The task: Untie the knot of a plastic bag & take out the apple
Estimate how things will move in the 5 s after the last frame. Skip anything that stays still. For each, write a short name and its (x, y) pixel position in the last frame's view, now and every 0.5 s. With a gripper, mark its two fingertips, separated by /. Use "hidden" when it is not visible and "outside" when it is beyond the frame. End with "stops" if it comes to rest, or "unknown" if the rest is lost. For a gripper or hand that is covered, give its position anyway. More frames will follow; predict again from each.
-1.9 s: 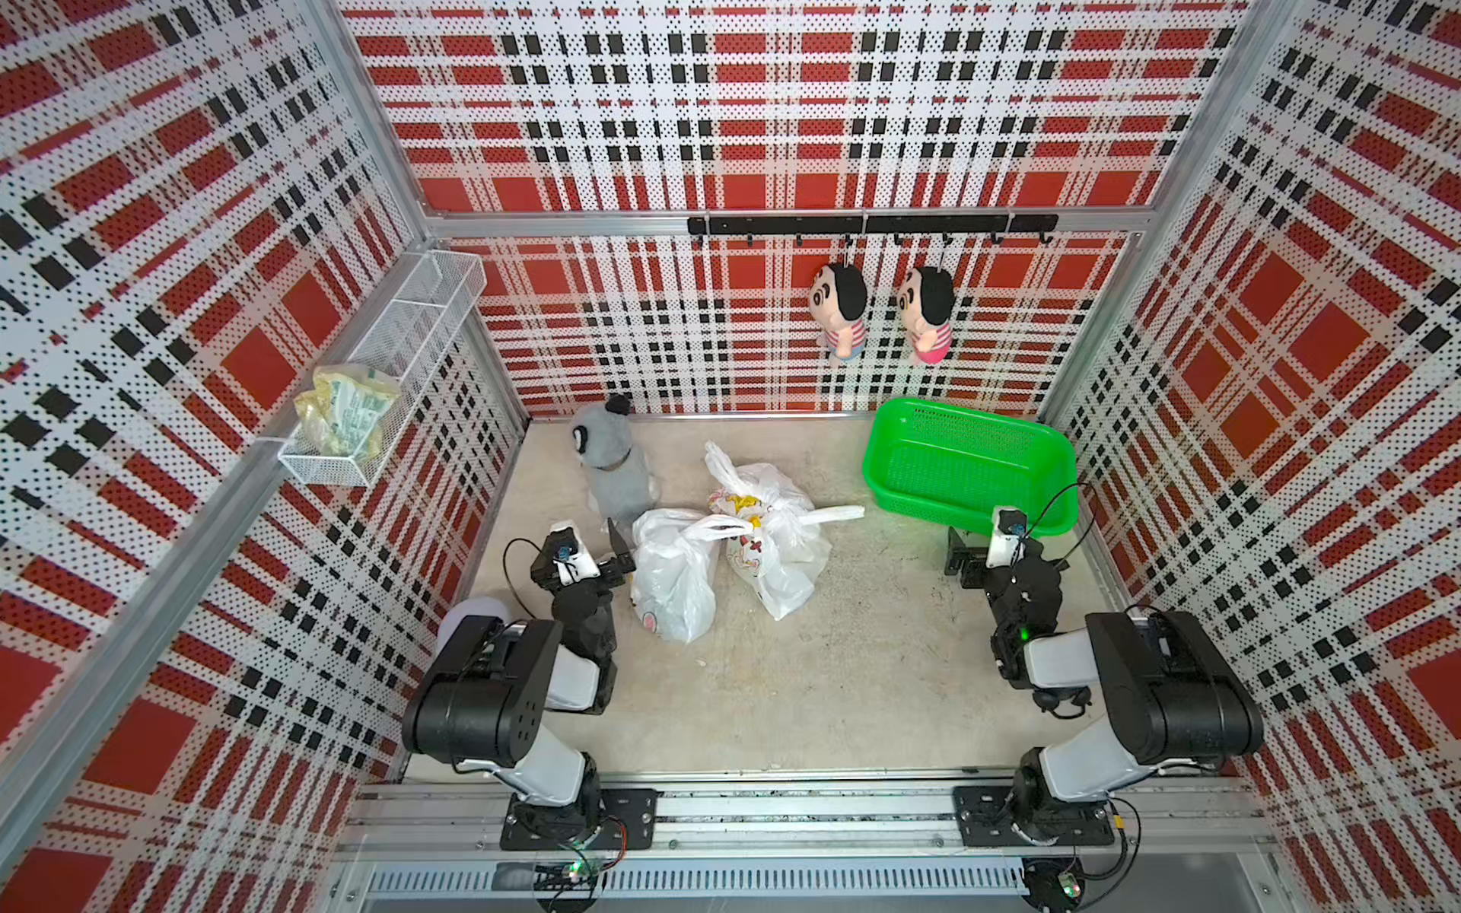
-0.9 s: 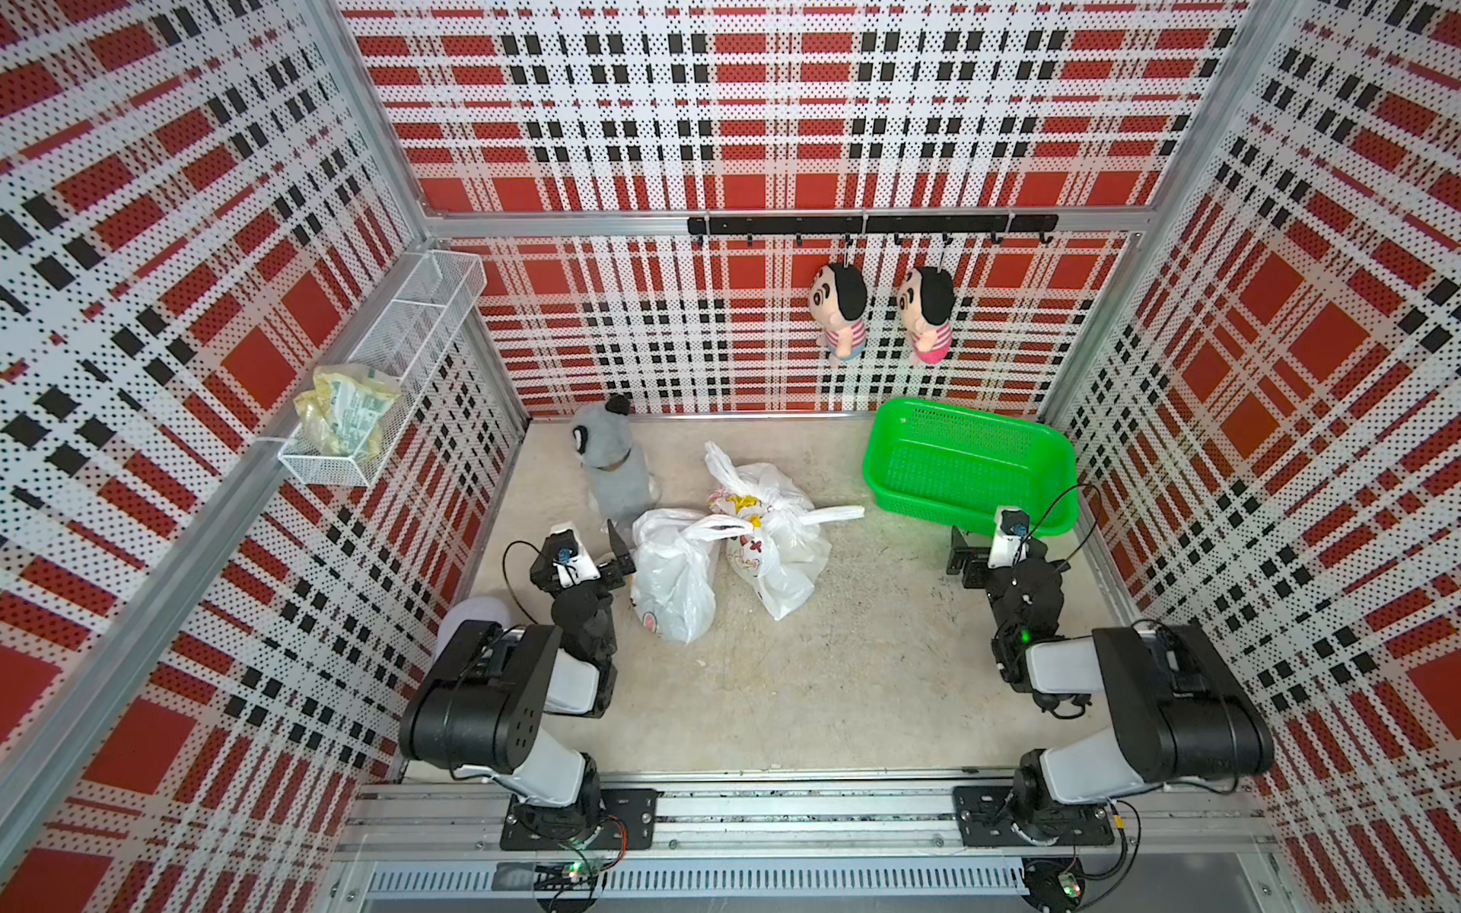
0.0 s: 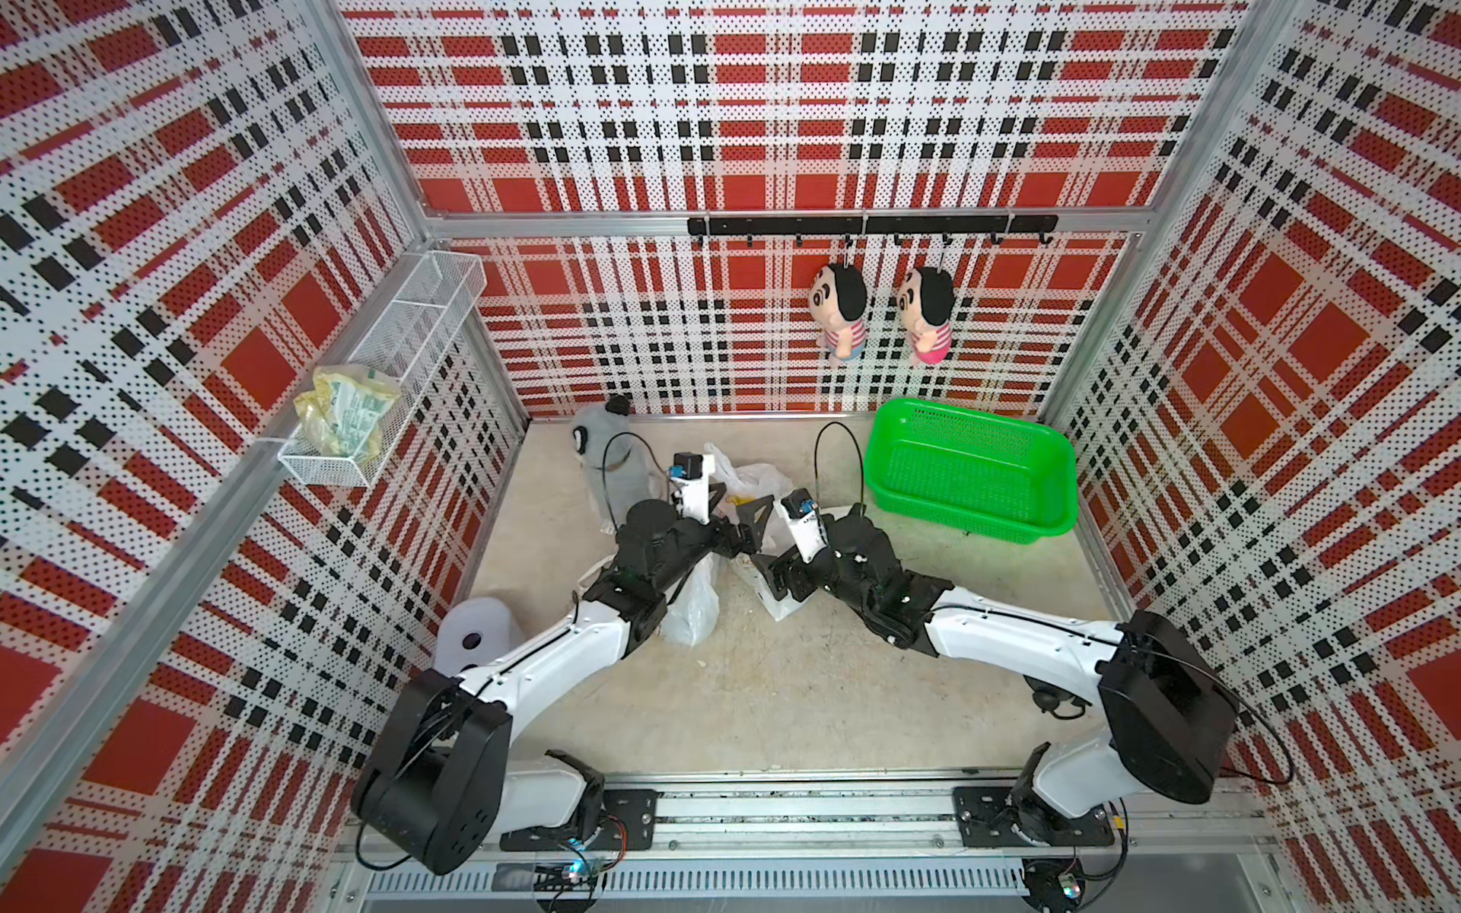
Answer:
white plastic bag with cartoon print: (772, 532) (772, 535) (773, 540) (776, 543) (779, 545) (792, 554) (806, 561) (818, 567) (833, 568) stops
robot's left gripper: (722, 486)/(769, 498) (732, 472)/(781, 475) (715, 498)/(763, 497) (727, 525)/(777, 532) (741, 556)/(761, 559) (750, 551)/(751, 552) (755, 526)/(804, 553) (786, 547)/(826, 585) (798, 552)/(799, 553) (779, 549)/(780, 550) (781, 531)/(816, 564)
robot's right gripper: (752, 554)/(793, 524) (759, 574)/(789, 551) (768, 607)/(794, 583) (786, 510)/(816, 489) (772, 520)/(787, 506) (810, 531)/(811, 530) (834, 572)/(835, 572) (845, 566)/(846, 566) (867, 568)/(868, 568) (907, 578)/(909, 578) (870, 563)/(905, 546)

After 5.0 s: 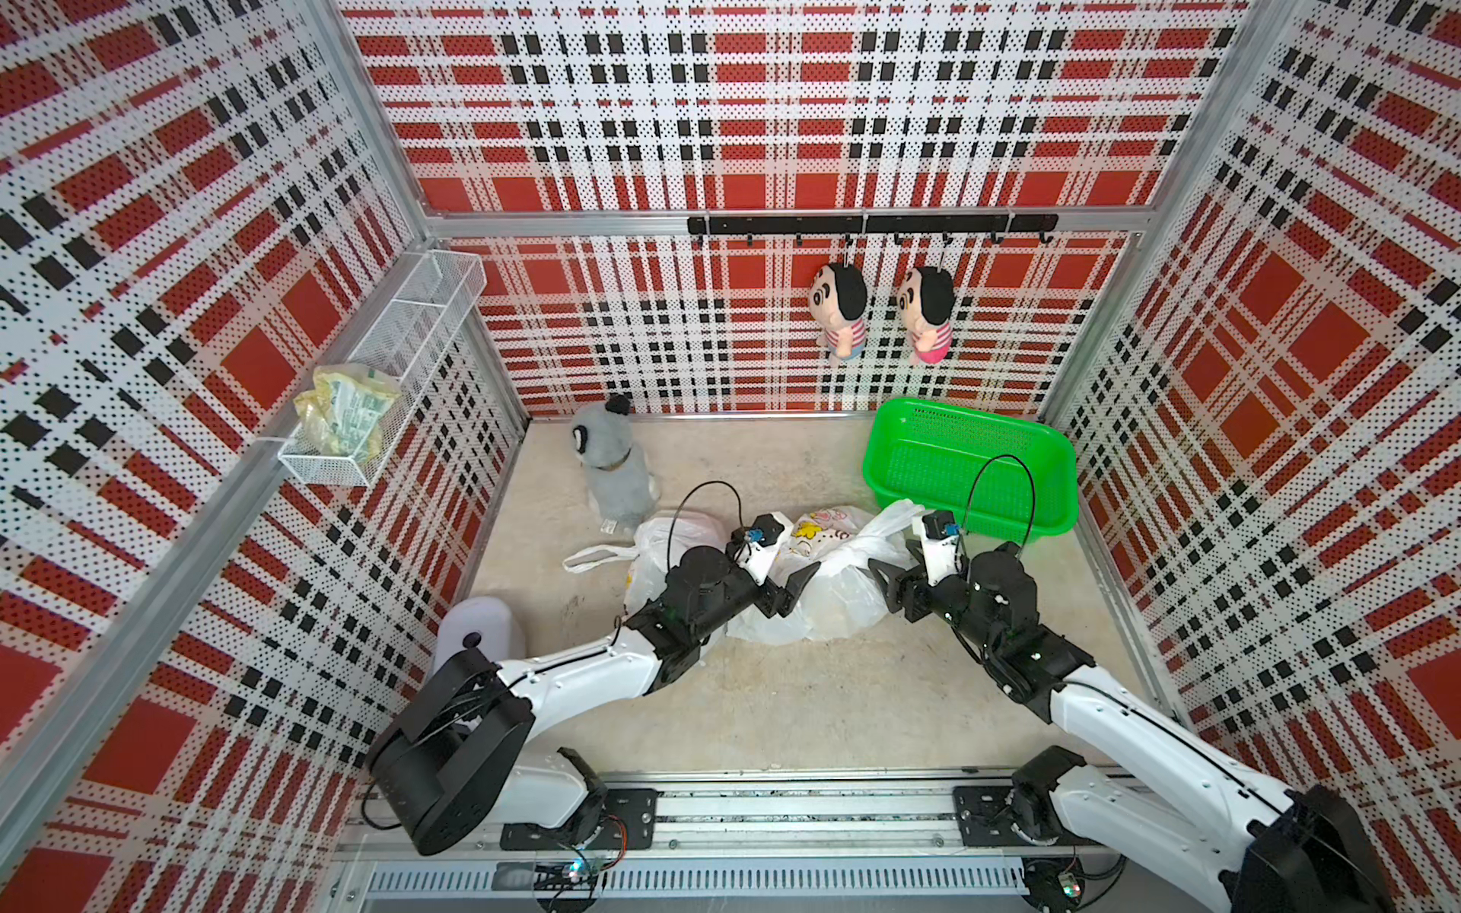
white plastic bag with cartoon print: (833, 573) (835, 577) (840, 578) (846, 572) (838, 550) (845, 539) (863, 564) (863, 553) (819, 490) (810, 530) (816, 541)
yellow-orange fruit: hidden hidden hidden hidden (826, 598) (833, 577) (856, 577) (845, 572) (792, 531) hidden hidden
red apple: hidden hidden hidden (872, 555) (883, 548) (888, 546) (893, 571) (897, 571) hidden hidden hidden
robot's left gripper: (781, 531)/(816, 564) (804, 547)/(822, 568) (791, 532)/(800, 541) (835, 539)/(859, 574) (798, 507)/(799, 508) (763, 506)/(790, 535) (792, 514)/(840, 562) (825, 506)/(835, 517) (762, 416)/(765, 419) (784, 571)/(806, 606) (737, 517)/(786, 564)
robot's right gripper: (870, 563)/(905, 546) (867, 555)/(879, 549) (910, 536)/(915, 535) (891, 529)/(894, 528) (933, 521)/(935, 521) (909, 525)/(913, 526) (915, 555)/(920, 556) (916, 546)/(920, 547) (861, 410)/(864, 411) (871, 538)/(890, 538) (852, 576)/(868, 566)

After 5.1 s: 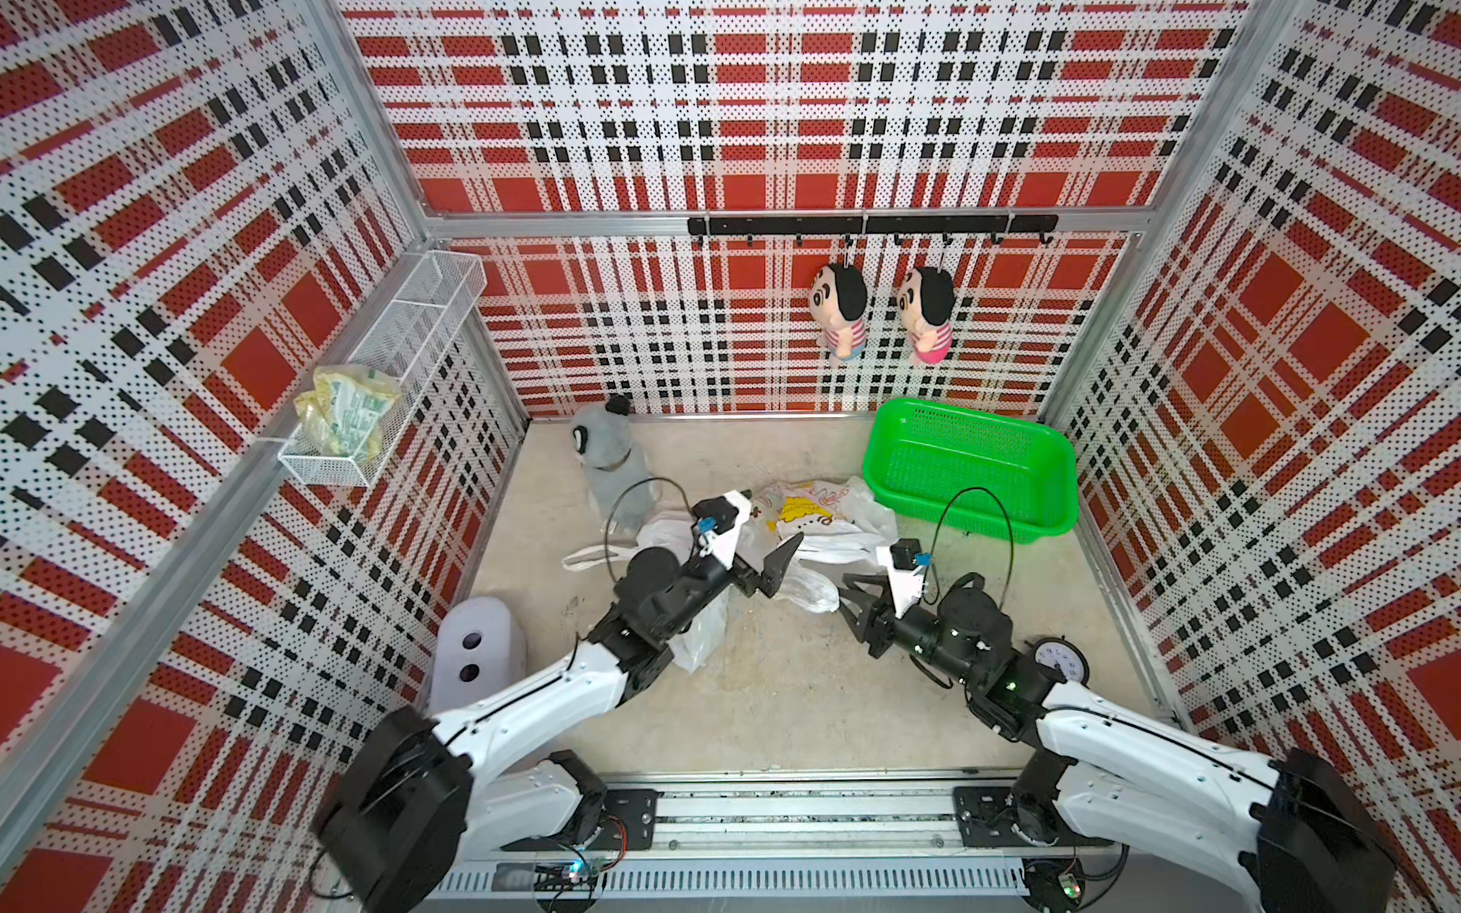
robot's left gripper: (750, 494)/(799, 535) (753, 531)/(796, 570) (750, 521)/(795, 556) (782, 566)/(811, 605) (771, 583)/(800, 619) (789, 521)/(830, 556) (787, 536)/(827, 570) (787, 521)/(829, 555) (809, 528)/(812, 530) (792, 490)/(793, 491) (779, 497)/(780, 498)
robot's right gripper: (831, 588)/(845, 578) (795, 588)/(813, 580) (782, 643)/(794, 630) (818, 582)/(841, 572) (829, 548)/(851, 544) (822, 577)/(840, 574) (849, 559)/(869, 560) (840, 522)/(863, 524) (844, 547)/(866, 548) (784, 578)/(804, 574) (766, 567)/(793, 561)

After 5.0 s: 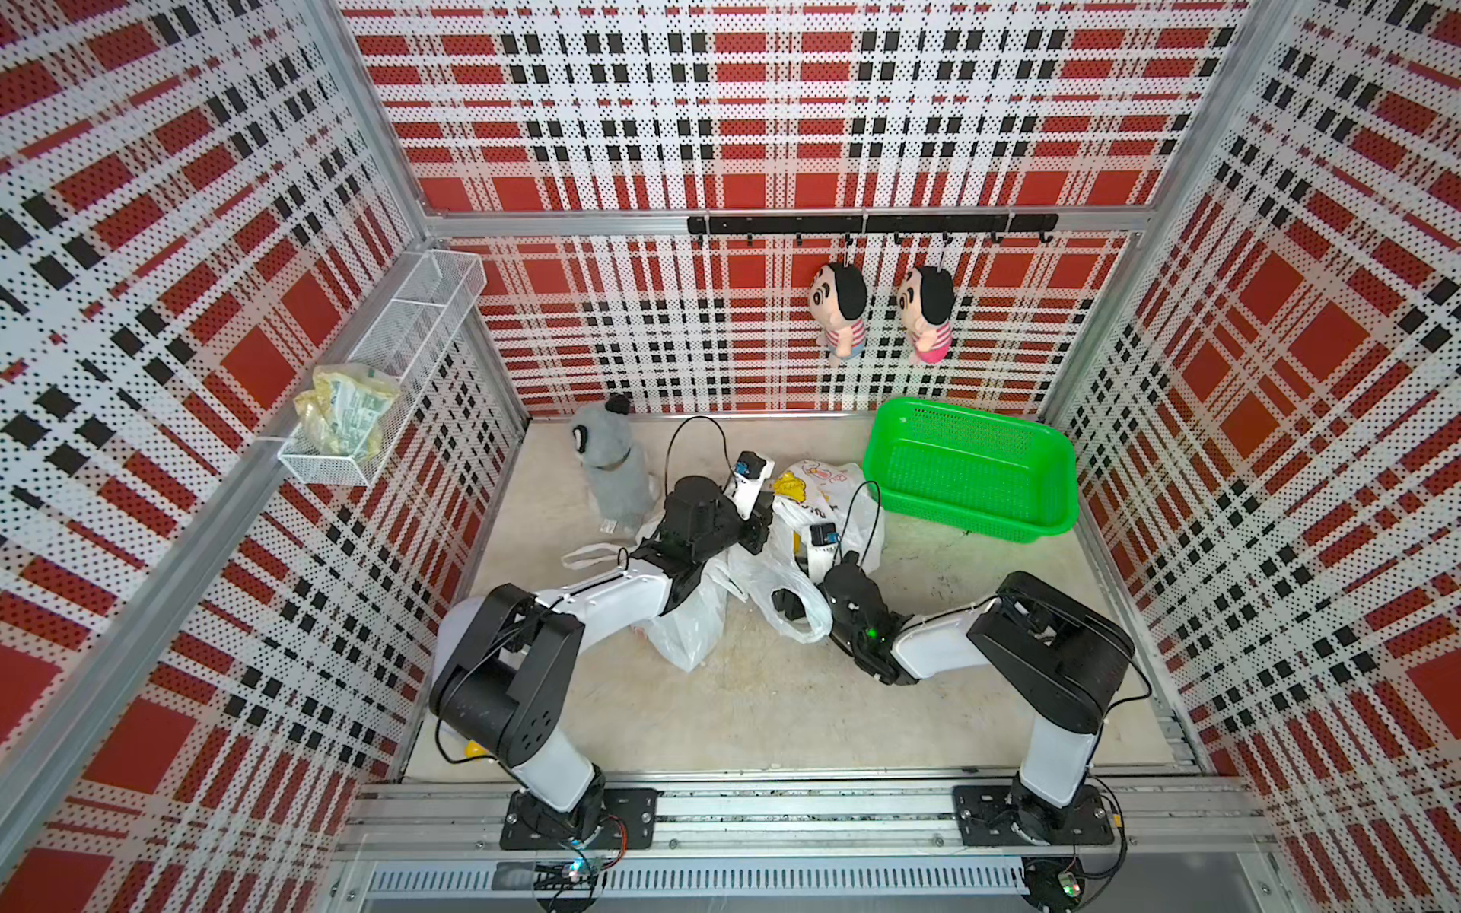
white plastic bag with cartoon print: (808, 543) (813, 529) (807, 528) (815, 535) (820, 549) (825, 560) stops
yellow-orange fruit: hidden hidden hidden (810, 584) (820, 593) (819, 598) (819, 600) hidden hidden (875, 538) (947, 466)
robot's left gripper: (779, 497)/(780, 498) (774, 494)/(776, 495) (770, 491)/(772, 492) (765, 503)/(767, 504) (767, 545)/(769, 547) (779, 552)/(782, 555) (782, 561)/(784, 564) (781, 563)/(783, 566) (779, 556)/(781, 558) (782, 543)/(783, 544) (783, 543)/(783, 544)
robot's right gripper: (766, 567)/(793, 561) (753, 521)/(791, 517) (755, 521)/(776, 518) (790, 557)/(808, 553) (824, 575)/(841, 572) (813, 578)/(833, 574) (787, 575)/(822, 566) (790, 606)/(837, 591) (791, 593)/(820, 577) (892, 507)/(928, 498) (948, 449)/(982, 459)

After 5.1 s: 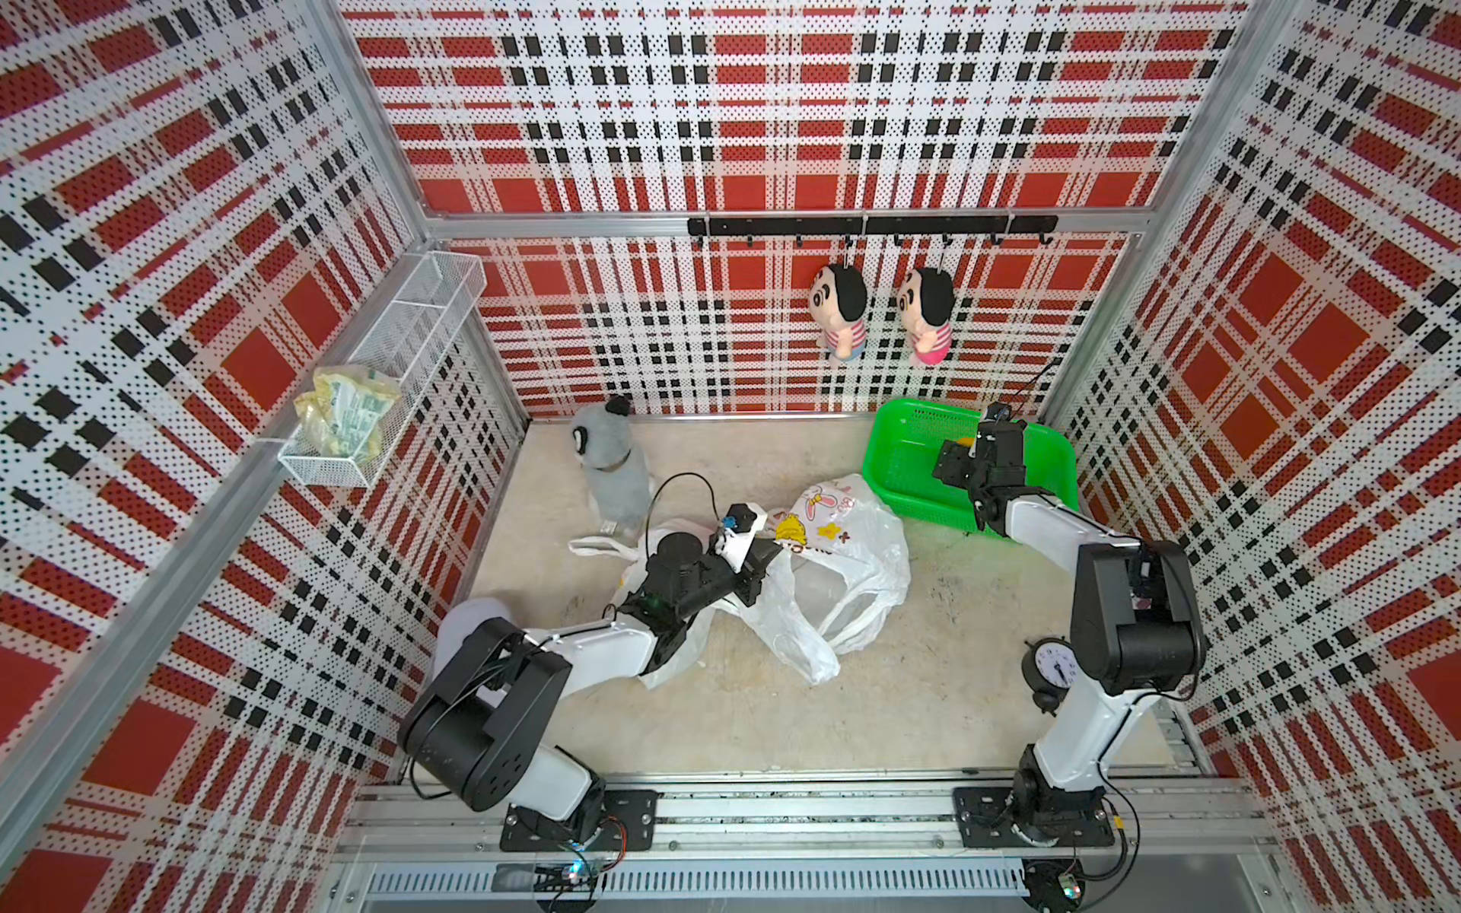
white plastic bag with cartoon print: (826, 571) (824, 571) (813, 571) (805, 560) (798, 550) (805, 549) (815, 552) (819, 554) (821, 555) (815, 534) (797, 516)
robot's left gripper: (783, 543)/(783, 544) (774, 533)/(775, 534) (768, 523)/(768, 523) (767, 527)/(769, 529) (762, 528)/(764, 529) (760, 526)/(762, 527) (761, 526)/(762, 527) (765, 531)/(767, 532) (767, 532)/(770, 535) (743, 513)/(766, 530) (728, 505)/(750, 518)
robot's right gripper: (944, 448)/(986, 460) (873, 491)/(919, 481) (770, 600)/(790, 581) (749, 556)/(788, 536) (746, 543)/(790, 529) (773, 557)/(800, 547) (803, 574)/(823, 564) (823, 580)/(845, 564) (772, 578)/(789, 564) (743, 533)/(784, 518) (725, 519)/(771, 507)

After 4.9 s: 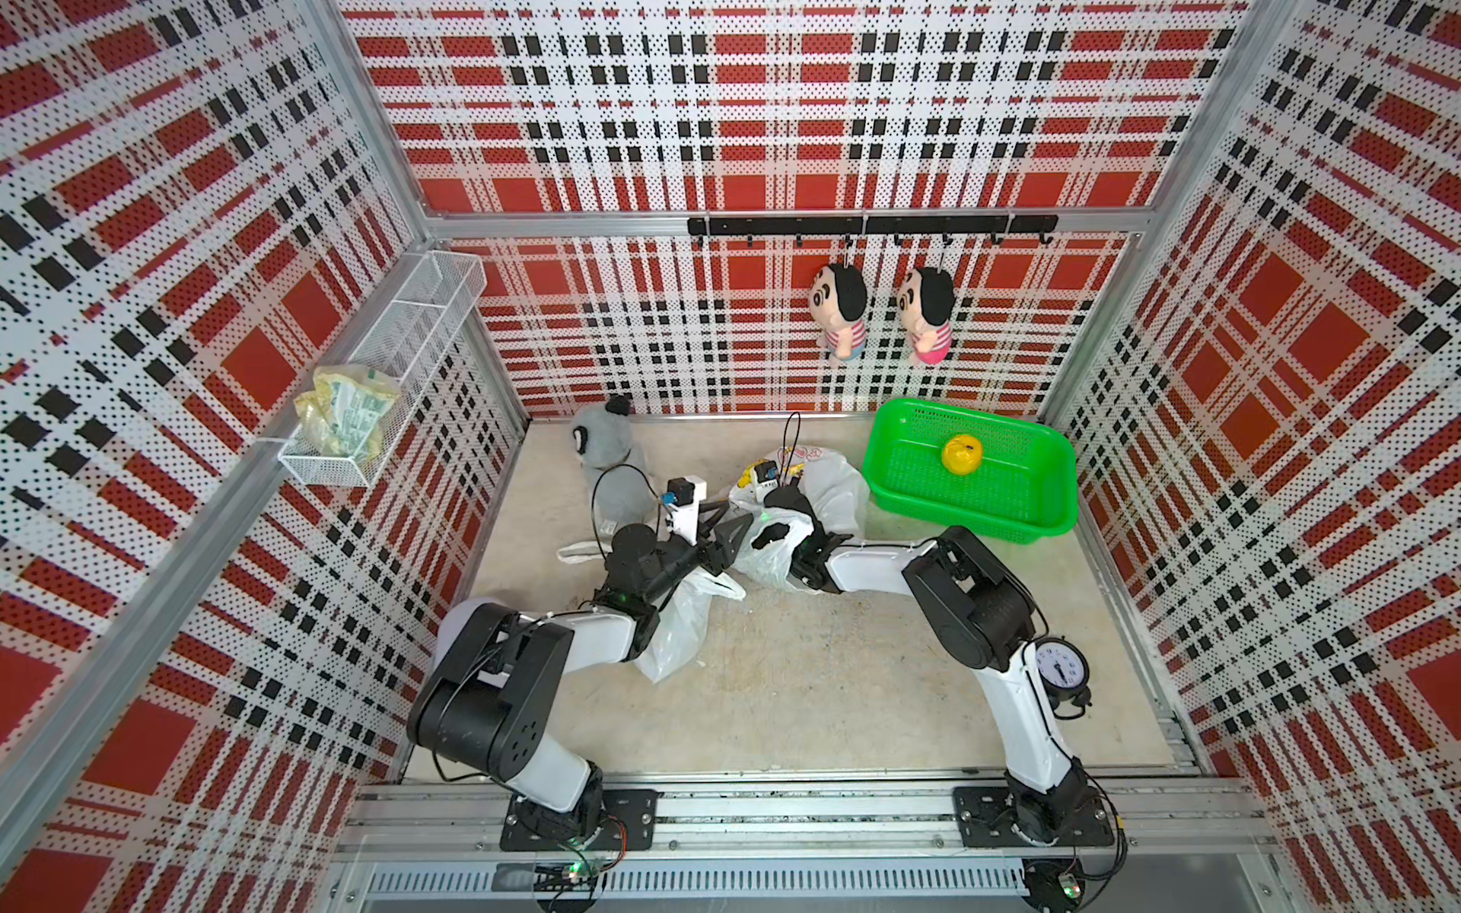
green fruit: hidden hidden (792, 518) (824, 538) (866, 527) (894, 508) (922, 488) (904, 481) stops
robot's left gripper: (729, 504)/(751, 518) (730, 507)/(749, 518) (733, 512)/(755, 525) (734, 513)/(757, 527) (736, 515)/(759, 529) (728, 499)/(755, 516) (759, 435)/(790, 449) (808, 455)/(835, 465) (806, 461)/(832, 464) (812, 459)/(826, 460) (814, 471)/(815, 471)
robot's right gripper: (723, 516)/(768, 503) (742, 527)/(770, 519) (764, 523)/(790, 515) (806, 557)/(831, 545) (928, 471)/(958, 472) (950, 451)/(1001, 464) (833, 525)/(864, 514) (776, 546)/(806, 534) (779, 512)/(820, 505) (771, 506)/(795, 502) (779, 558)/(797, 550)

